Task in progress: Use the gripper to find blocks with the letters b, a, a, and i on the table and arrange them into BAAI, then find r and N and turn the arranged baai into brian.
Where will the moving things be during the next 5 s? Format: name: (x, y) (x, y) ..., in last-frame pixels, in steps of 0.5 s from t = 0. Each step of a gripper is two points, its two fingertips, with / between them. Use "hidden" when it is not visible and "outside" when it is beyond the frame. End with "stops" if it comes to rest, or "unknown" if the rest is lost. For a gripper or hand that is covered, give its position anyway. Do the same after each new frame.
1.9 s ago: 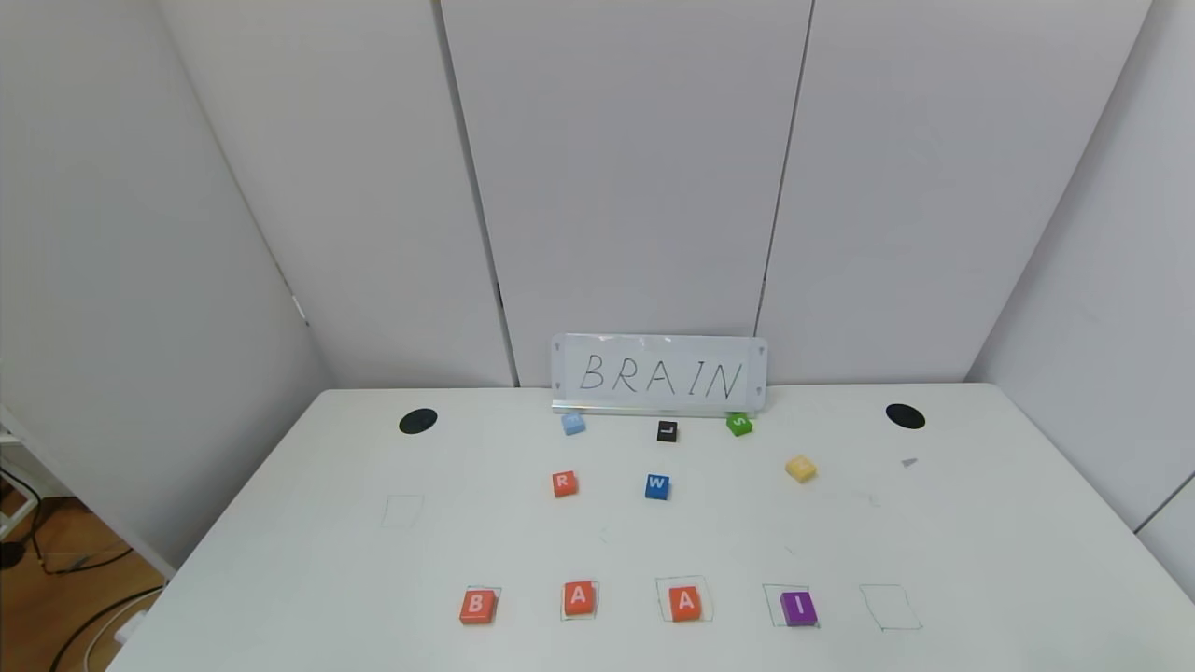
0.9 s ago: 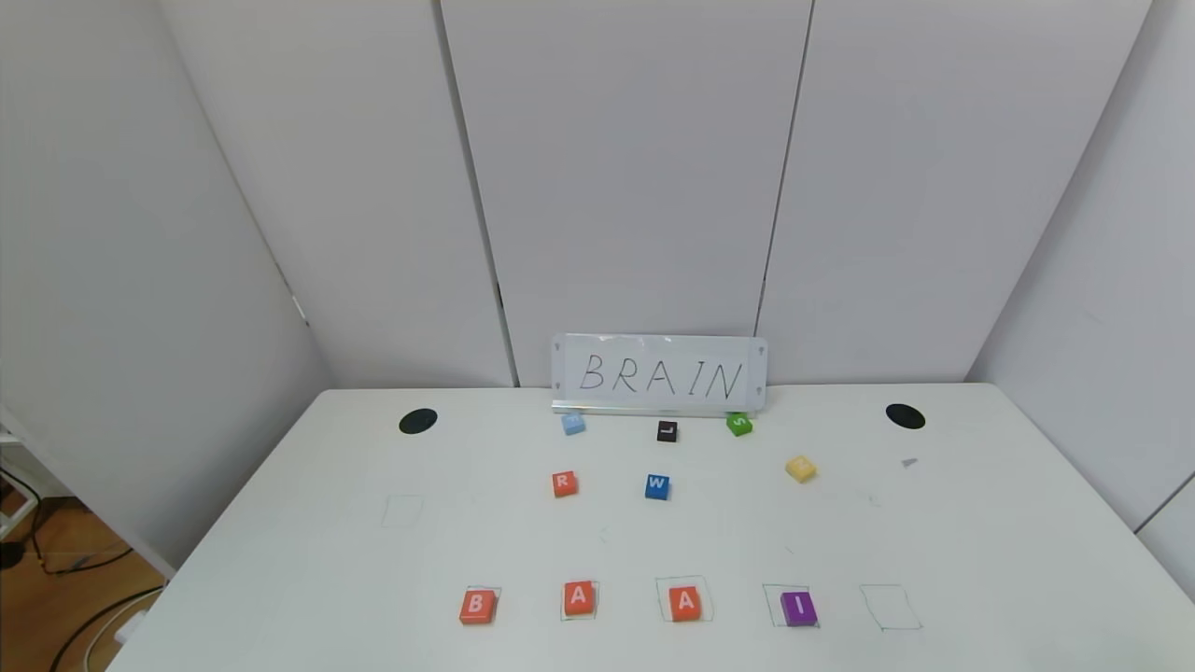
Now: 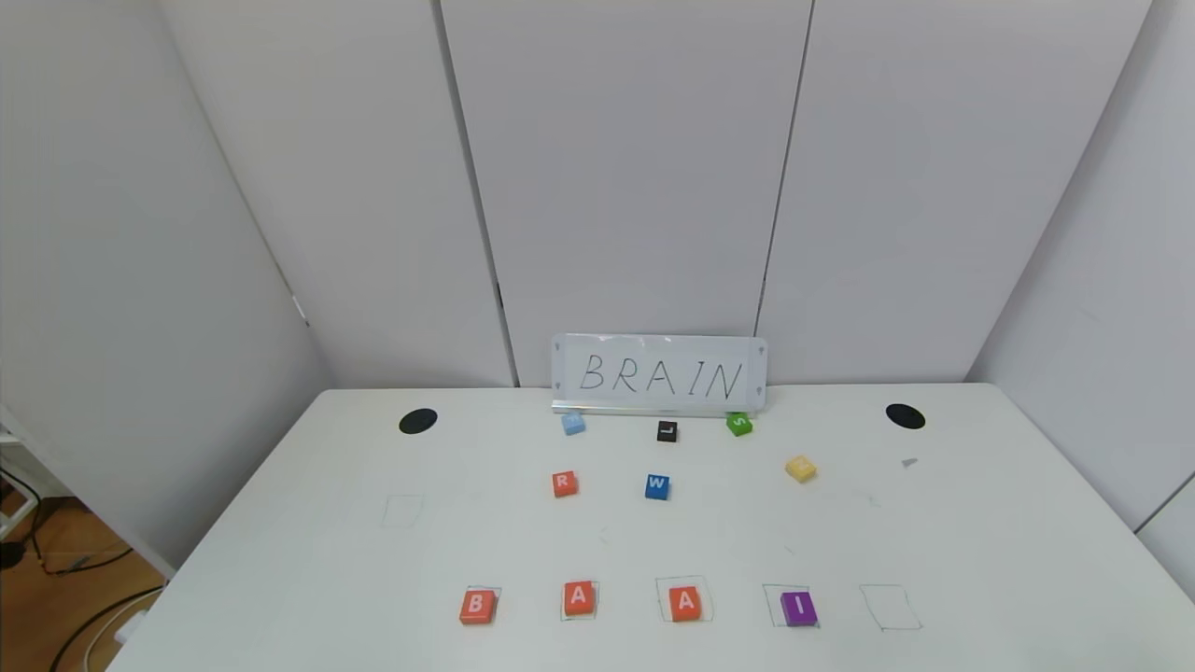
robot's left gripper: outside outside outside outside outside/(101, 650) (53, 587)/(194, 599) (147, 597)/(277, 590) (280, 578)/(402, 558) (390, 551)/(508, 529) (462, 574)/(569, 554) (500, 603)/(600, 590)
robot's right gripper: outside outside outside outside outside (1140, 576)/outside (1096, 576)/outside (1091, 581)/outside (1096, 581)/outside (1101, 583)/outside (1110, 581)/outside

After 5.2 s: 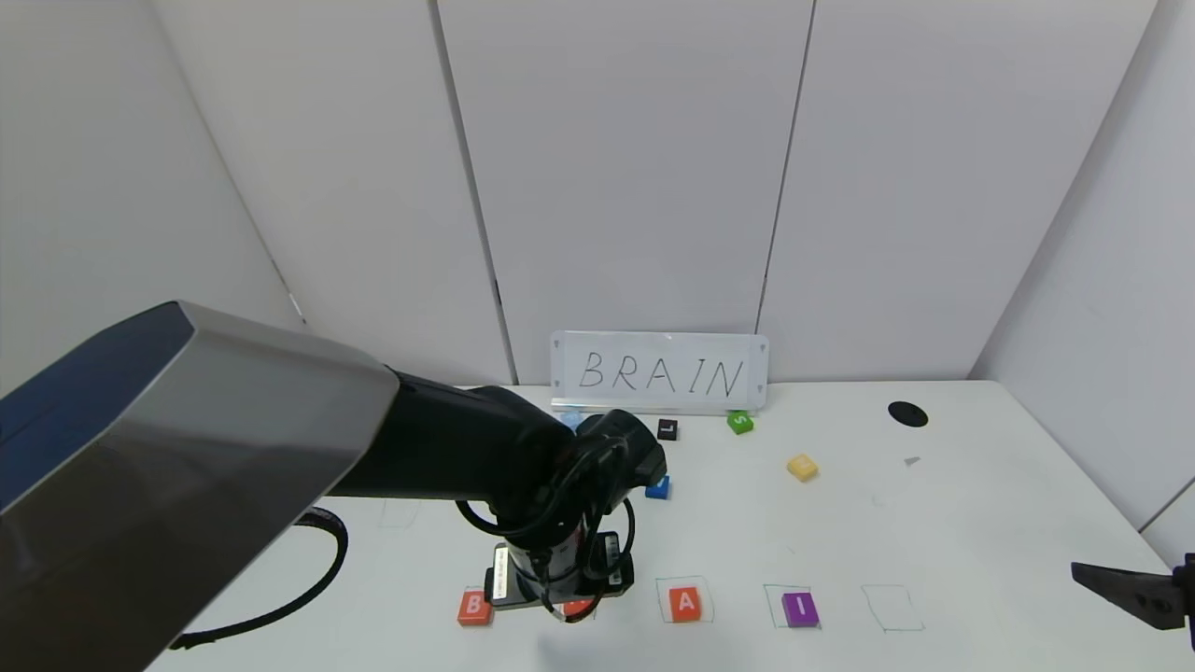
red-orange letter A block: (579, 597) (579, 597) hidden hidden hidden hidden hidden (475, 502) (435, 499) (395, 497) (372, 518)
robot's left gripper: (510, 608)/(608, 591) (521, 619)/(614, 601) (519, 618)/(610, 599) (540, 615)/(593, 603) (558, 609)/(581, 603) (559, 602)/(583, 596) (519, 552)/(544, 550) (443, 507)/(468, 505) (376, 505)/(402, 502) (370, 502)/(395, 500) (339, 533)/(364, 530)

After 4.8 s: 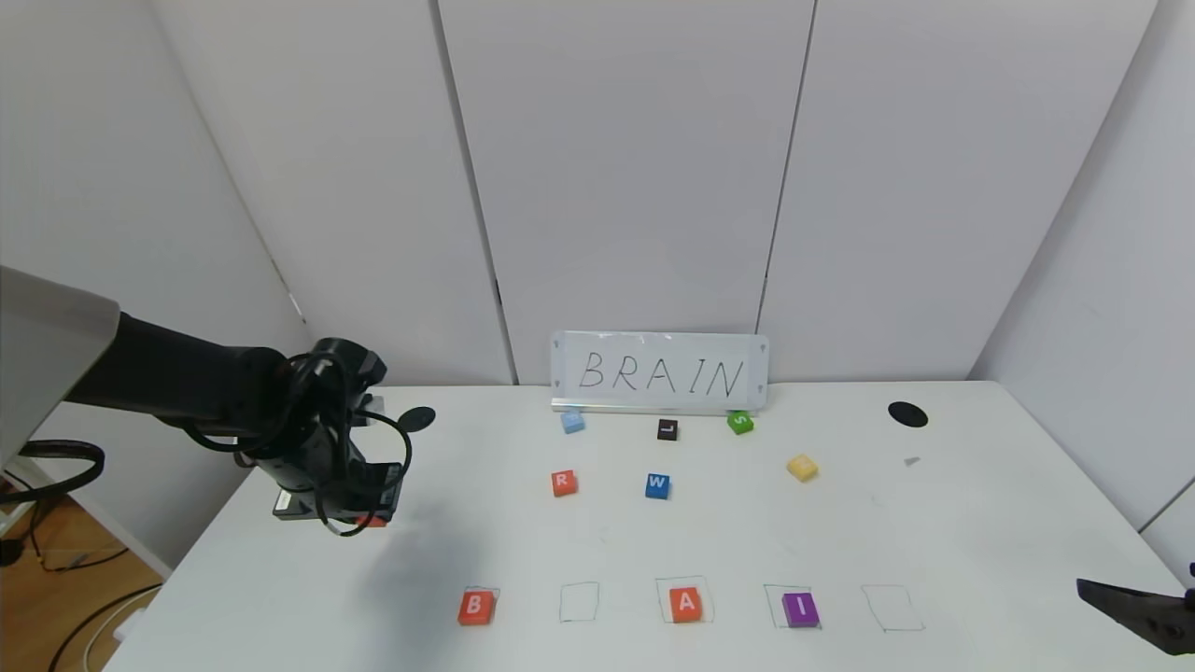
robot's left gripper: (344, 527)/(368, 524) (339, 543)/(363, 540) (339, 546)/(363, 543) (359, 524)/(382, 521) (367, 525)/(390, 522) (357, 529)/(404, 523) (344, 516)/(415, 507) (350, 490)/(435, 478) (374, 484)/(468, 461) (433, 469)/(521, 440) (468, 475)/(549, 448)

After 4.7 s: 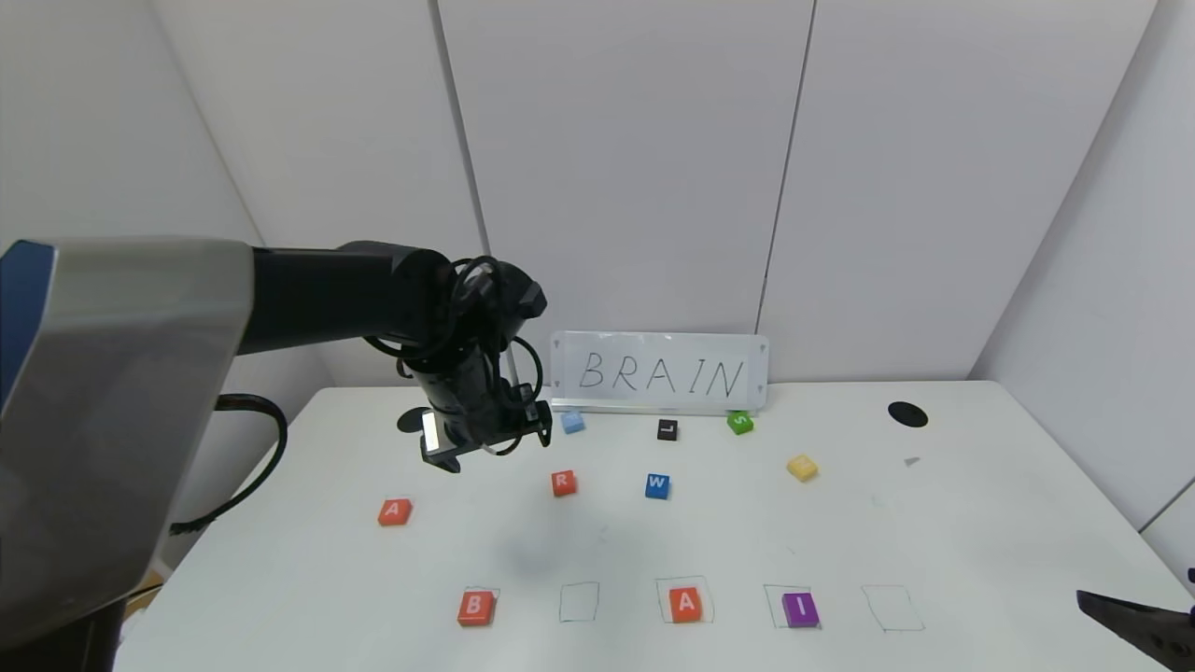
robot's left gripper: (449, 471)/(534, 441) (477, 477)/(555, 452) (505, 485)/(579, 463) (513, 488)/(583, 467) (515, 492)/(584, 472) (524, 492)/(577, 477) (544, 488)/(562, 483) (543, 489)/(562, 483) (542, 488)/(563, 483) (556, 511)/(578, 507) (557, 542)/(582, 538)

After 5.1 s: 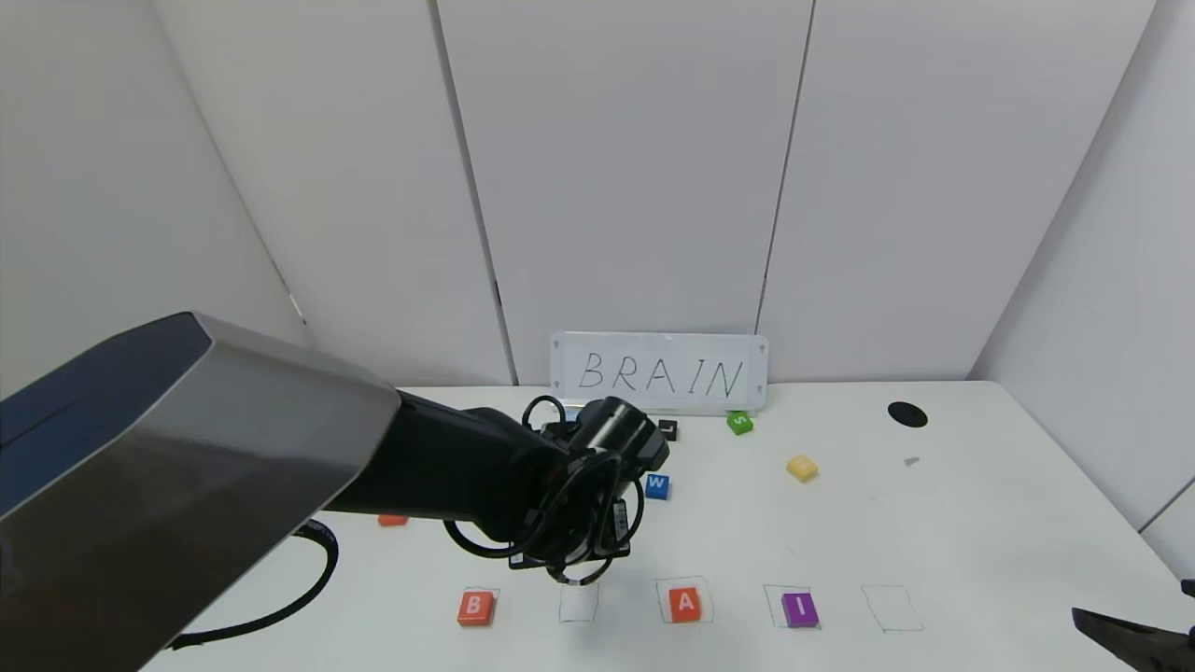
robot's left gripper: (560, 543)/(584, 539) (549, 611)/(574, 608) (555, 617)/(579, 615) (565, 609)/(589, 607) (564, 615)/(588, 613) (555, 619)/(595, 615) (540, 614)/(611, 607) (535, 609)/(618, 602) (487, 496)/(581, 516) (416, 445)/(511, 468) (370, 439)/(465, 465)
robot's right gripper: (1114, 630)/outside (1110, 633)/outside (1108, 636)/outside (1107, 637)/outside (1107, 637)/outside (1107, 638)/outside (1107, 638)/outside (1106, 638)/outside (1090, 631)/outside (1060, 589)/(1173, 567) (1025, 556)/(1133, 538)

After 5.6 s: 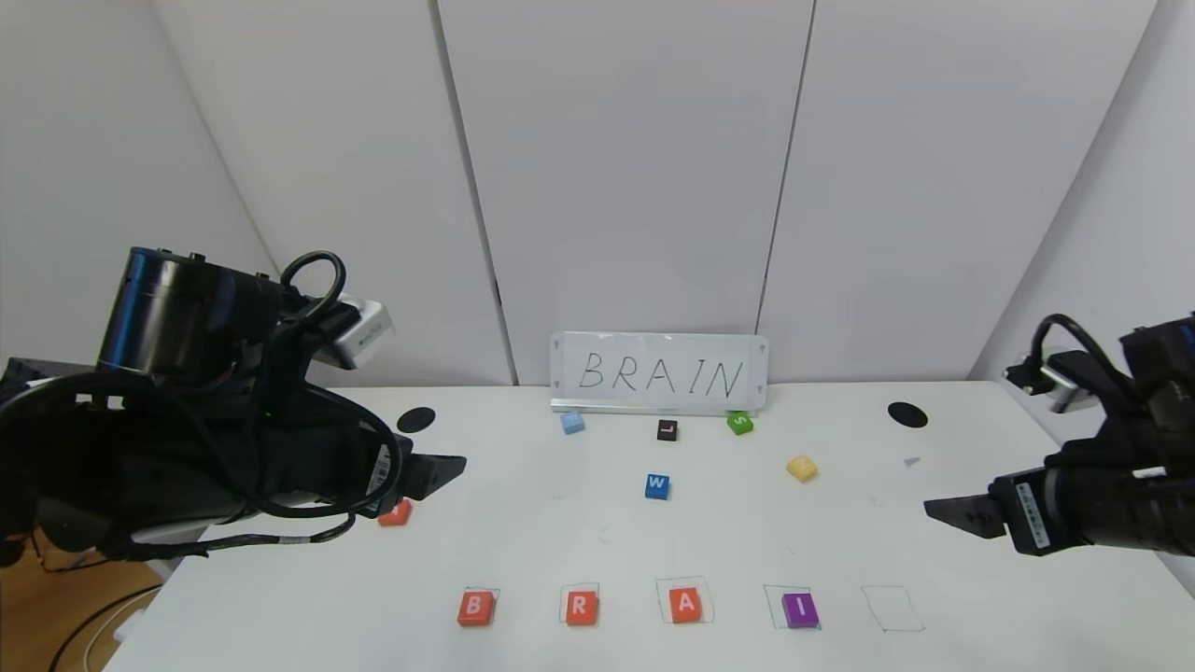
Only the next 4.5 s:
robot's right gripper: (949, 511)/(1050, 492) (897, 507)/(984, 486) (862, 490)/(938, 468) (829, 477)/(892, 451) (823, 496)/(878, 465) (802, 482)/(852, 456) (800, 478)/(852, 454) (794, 465)/(846, 443) (776, 466)/(825, 439) (775, 471)/(823, 444)

